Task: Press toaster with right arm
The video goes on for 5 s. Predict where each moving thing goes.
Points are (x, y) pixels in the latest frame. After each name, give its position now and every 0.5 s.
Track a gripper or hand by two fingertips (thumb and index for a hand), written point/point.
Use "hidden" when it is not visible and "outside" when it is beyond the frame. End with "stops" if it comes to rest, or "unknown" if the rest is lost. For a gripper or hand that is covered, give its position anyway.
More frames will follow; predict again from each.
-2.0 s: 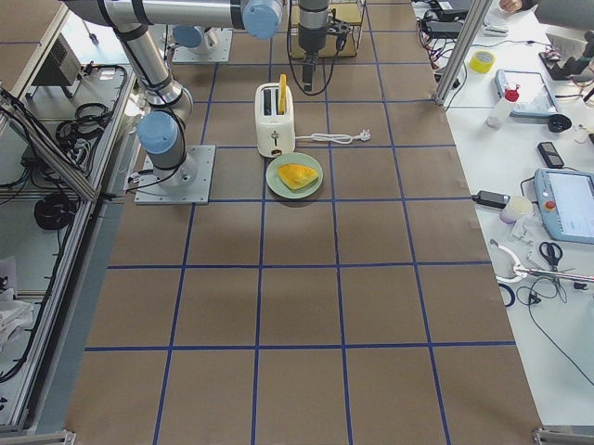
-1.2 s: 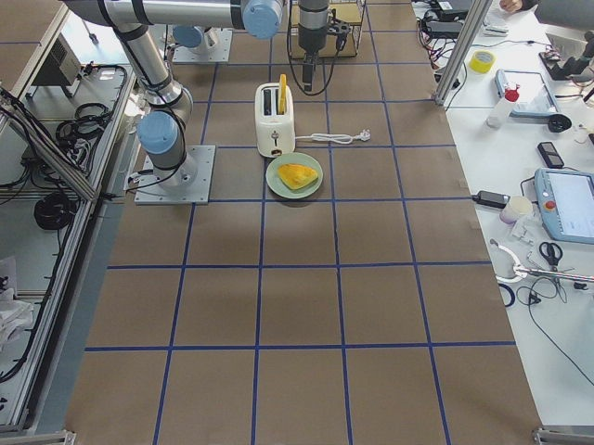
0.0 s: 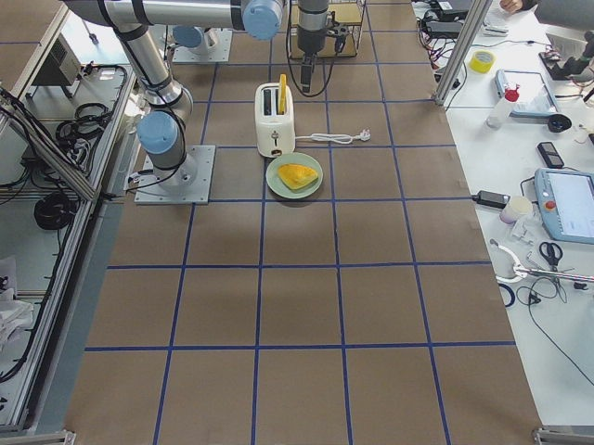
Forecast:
robot gripper: (304, 93)/(307, 93) (304, 93)/(307, 93) (304, 93)/(307, 93) (304, 94)/(307, 94) (300, 102)/(303, 102) (297, 111)/(300, 111) (292, 120)/(295, 120) (281, 128)/(283, 128) (270, 133)/(272, 134) (267, 134)/(269, 135) (265, 134)/(267, 135)

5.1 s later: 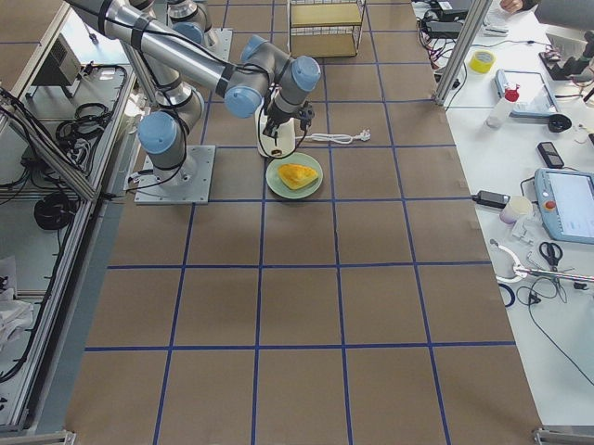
robot gripper: (265, 134)/(266, 135) (263, 138)/(265, 139) (263, 140)/(265, 141) (265, 138)/(267, 139) (268, 135)/(269, 136) (269, 137)/(270, 138) (269, 141)/(271, 142) (269, 142)/(271, 143) (270, 139)/(272, 140) (271, 135)/(272, 136) (283, 127)/(285, 128)
human hand: (507, 10)/(501, 6) (507, 10)/(501, 6) (506, 10)/(501, 6) (504, 9)/(498, 5) (503, 8)/(496, 4) (501, 9)/(494, 5) (499, 11)/(492, 8) stops

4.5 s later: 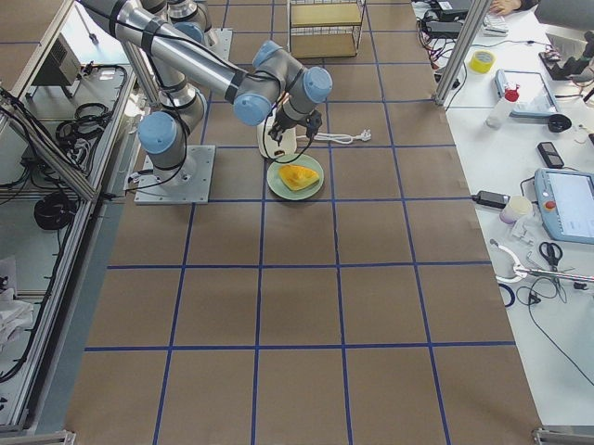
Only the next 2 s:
robot gripper: (270, 135)/(272, 136) (282, 128)/(284, 128) (294, 120)/(297, 120) (300, 106)/(303, 106) (303, 90)/(305, 90)

